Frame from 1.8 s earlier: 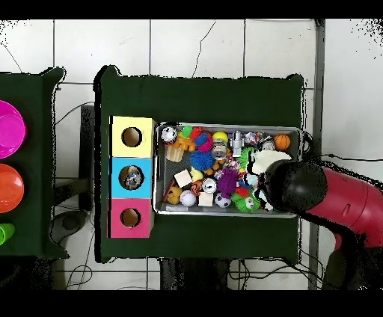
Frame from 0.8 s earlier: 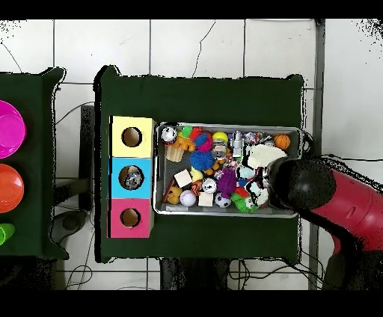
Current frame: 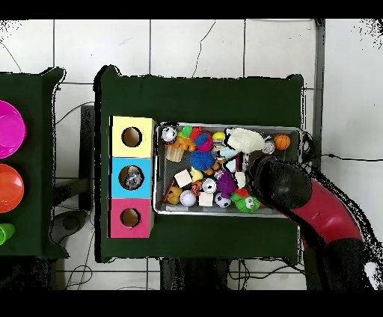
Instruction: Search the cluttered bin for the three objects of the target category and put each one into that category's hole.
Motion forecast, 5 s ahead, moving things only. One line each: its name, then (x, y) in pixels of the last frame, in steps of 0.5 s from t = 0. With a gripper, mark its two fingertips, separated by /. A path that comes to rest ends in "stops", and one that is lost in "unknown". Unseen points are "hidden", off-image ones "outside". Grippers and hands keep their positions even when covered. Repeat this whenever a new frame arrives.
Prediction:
cream cloth: (244, 151) (238, 150) (223, 151) (202, 155) (196, 156) (192, 163) (188, 166) stops
light blue cloth: (235, 150) (230, 151) (218, 153) (198, 157) (191, 160) (189, 163) (185, 164) (180, 164) stops
gripper: (250, 153)/(250, 153) (238, 148)/(239, 148) (224, 149)/(224, 149) (205, 154)/(205, 154) (197, 157)/(197, 157) (193, 165)/(193, 165) (191, 170)/(193, 169) (192, 168)/(204, 165) (217, 163)/(229, 159) (249, 153)/(262, 149) (266, 150)/(279, 147)

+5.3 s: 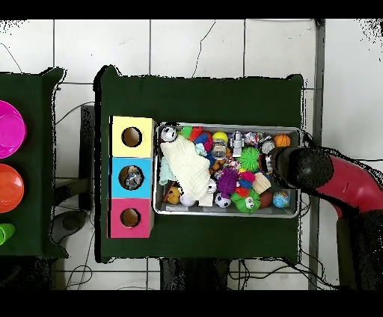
multicolored pompom caterpillar: (244, 185) (244, 185) (244, 185) (244, 185) (243, 185) (240, 185) (241, 185) (242, 184) (239, 181) (227, 181) (222, 179)
purple spiky ball: (228, 181) (228, 181) (228, 181) (228, 181) (227, 181) (225, 181) (225, 181) (225, 181) (223, 181) (217, 184) (215, 185)
green spiky ball: (251, 158) (251, 158) (251, 158) (251, 158) (251, 158) (251, 158) (251, 159) (250, 159) (248, 153) (246, 145) (251, 149)
yellow ball: (242, 175) (242, 175) (242, 175) (242, 174) (241, 174) (240, 174) (240, 174) (240, 174) (236, 170) (224, 167) (218, 165)
wooden block: (261, 183) (261, 183) (261, 183) (260, 182) (259, 181) hidden (257, 182) (257, 181) (253, 168) (252, 157) hidden
silver toy robot: (237, 144) (237, 144) (237, 144) (237, 144) (237, 144) (237, 144) (237, 144) (237, 144) (236, 143) (231, 142) (230, 141)
gripper: (267, 158)/(279, 155) (268, 176)/(280, 173) (280, 188)/(291, 184) (277, 192)/(288, 188) (267, 188)/(277, 184) (255, 193)/(265, 188) (254, 192)/(264, 188) (254, 189)/(264, 187) (248, 173)/(258, 172) (234, 153)/(245, 152) (229, 151)/(240, 149)

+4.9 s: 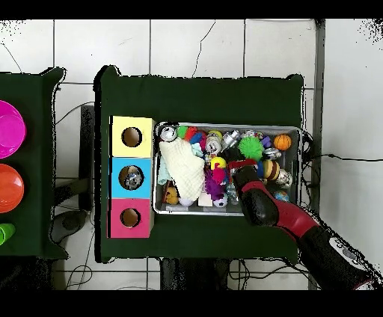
multicolored pompom caterpillar: (222, 179) (221, 179) (227, 182) hidden hidden hidden hidden (247, 175) (249, 171) stops
purple spiky ball: (215, 185) (214, 185) (218, 188) (222, 190) hidden (235, 198) (239, 197) (241, 195) (240, 194) (239, 196) (236, 196)
yellow ball: (218, 164) (217, 165) (218, 173) (220, 184) hidden hidden (200, 203) stops
silver toy robot: (229, 141) (231, 144) (234, 147) stops
gripper: (229, 150)/(240, 148) (228, 153)/(239, 150) (225, 160)/(236, 157) (219, 173)/(230, 169) (222, 179)/(232, 174) (238, 186)/(249, 182) (252, 187)/(262, 183) (256, 183)/(266, 180) (252, 181)/(262, 179) (249, 185)/(260, 184) (243, 184)/(253, 182)

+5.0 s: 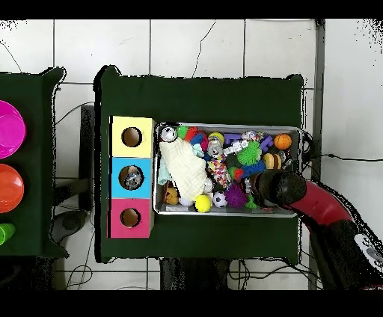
gripper: (245, 185)/(256, 184) (238, 179)/(248, 178) (235, 179)/(245, 177) (236, 182)/(246, 180) (234, 192)/(244, 190) (232, 195)/(243, 193) (241, 182)/(251, 180) (242, 179)/(252, 177) (233, 182)/(243, 180) (236, 183)/(246, 181) (230, 184)/(240, 182)

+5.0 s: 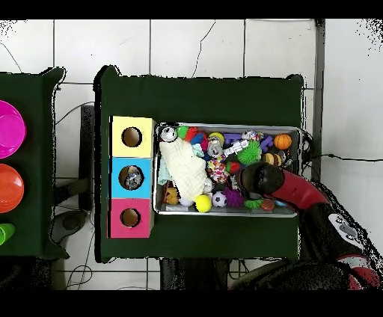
multicolored pompom caterpillar: (242, 169) (242, 169) (241, 169) (241, 169) (241, 169) (241, 169) (241, 169) (245, 167) (259, 162) (265, 155) (262, 152)
gripper: (230, 182)/(240, 180) (231, 181)/(241, 179) (233, 181)/(243, 178) (232, 181)/(242, 179) (231, 182)/(238, 181) (233, 182)/(233, 182) (232, 181)/(232, 181) (244, 182)/(244, 182) (272, 172)/(272, 172) (279, 161)/(279, 161) (276, 160)/(276, 160)

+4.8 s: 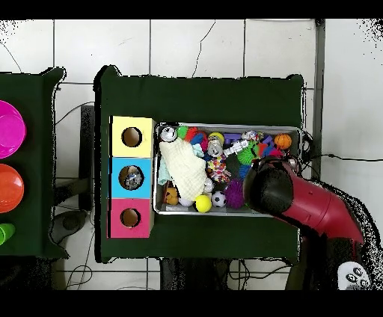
multicolored pompom caterpillar: (265, 151) (259, 154) (249, 163) (239, 171) stops
gripper: (278, 158)/(278, 158) (271, 161)/(272, 161) (265, 161)/(278, 159) (266, 159)/(279, 157) (262, 165)/(275, 164) (250, 173)/(262, 173) (231, 181)/(243, 180) (215, 201)/(226, 198) (221, 203)/(232, 200) (226, 204)/(236, 201) (235, 209)/(246, 206)

